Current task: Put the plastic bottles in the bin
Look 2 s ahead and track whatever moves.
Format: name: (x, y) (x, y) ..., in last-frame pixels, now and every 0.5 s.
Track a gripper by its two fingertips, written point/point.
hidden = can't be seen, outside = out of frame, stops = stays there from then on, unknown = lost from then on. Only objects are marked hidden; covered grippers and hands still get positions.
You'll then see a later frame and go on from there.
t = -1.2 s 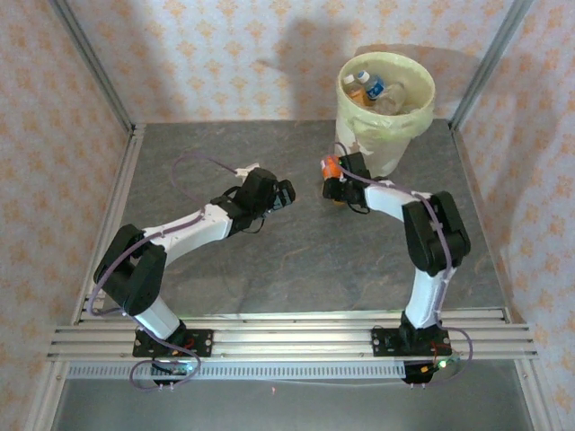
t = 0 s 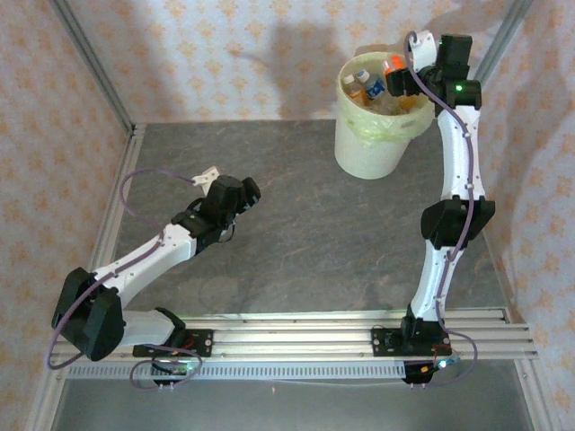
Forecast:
robot's left gripper: (221, 202)/(249, 186) (216, 205)/(243, 188) (158, 201)/(190, 184) (156, 211)/(187, 202) (162, 207)/(193, 200)
robot's right gripper: (392, 77)/(420, 66) (399, 72)/(436, 66) (414, 134)/(451, 142) (397, 209)/(427, 220) (389, 200)/(418, 207)

